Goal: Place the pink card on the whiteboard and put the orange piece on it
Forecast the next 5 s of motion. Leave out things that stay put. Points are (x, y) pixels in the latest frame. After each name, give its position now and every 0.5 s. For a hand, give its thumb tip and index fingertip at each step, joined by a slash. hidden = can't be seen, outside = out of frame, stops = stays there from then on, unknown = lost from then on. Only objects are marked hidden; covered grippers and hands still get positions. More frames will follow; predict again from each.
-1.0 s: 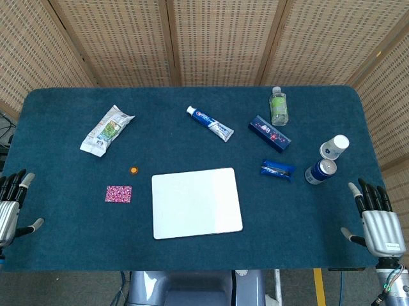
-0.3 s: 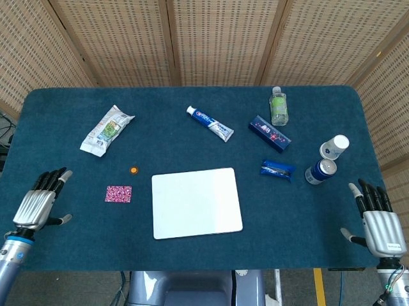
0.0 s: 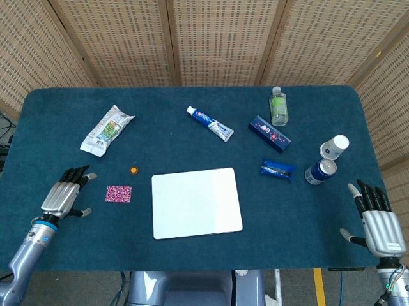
pink patterned card: (118, 194) (118, 194) (118, 194) (118, 194) (117, 188) (136, 185) (170, 194) (185, 200) stops
left robot hand: (90, 210)/(96, 175) (102, 205)/(107, 178) (111, 204)/(116, 180) (112, 202)/(117, 184) (111, 195)/(115, 179) (130, 191)/(133, 178) (161, 198)/(168, 178) (161, 200)/(173, 166) (131, 185)/(140, 154) (124, 180)/(132, 159) (130, 177)/(136, 161)
right robot hand: (341, 230)/(349, 185) (341, 230)/(348, 185) (340, 230)/(348, 185) (340, 230)/(348, 185) (340, 230)/(348, 185) (340, 230)/(348, 185) (340, 230)/(349, 185) (340, 228)/(350, 183) (339, 223)/(354, 179) stops

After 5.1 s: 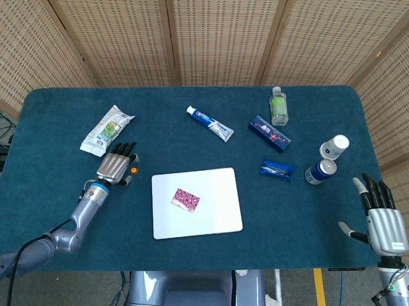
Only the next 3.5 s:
small round orange piece: (134, 170) (134, 170) (133, 169) (145, 173) (167, 185) (184, 198) stops
left robot hand: (131, 177)/(137, 161) (132, 176)/(136, 165) (132, 175)/(135, 165) (144, 177)/(148, 168) (164, 190)/(170, 181) (181, 204)/(190, 190) (172, 203)/(187, 171) (140, 188)/(151, 148)

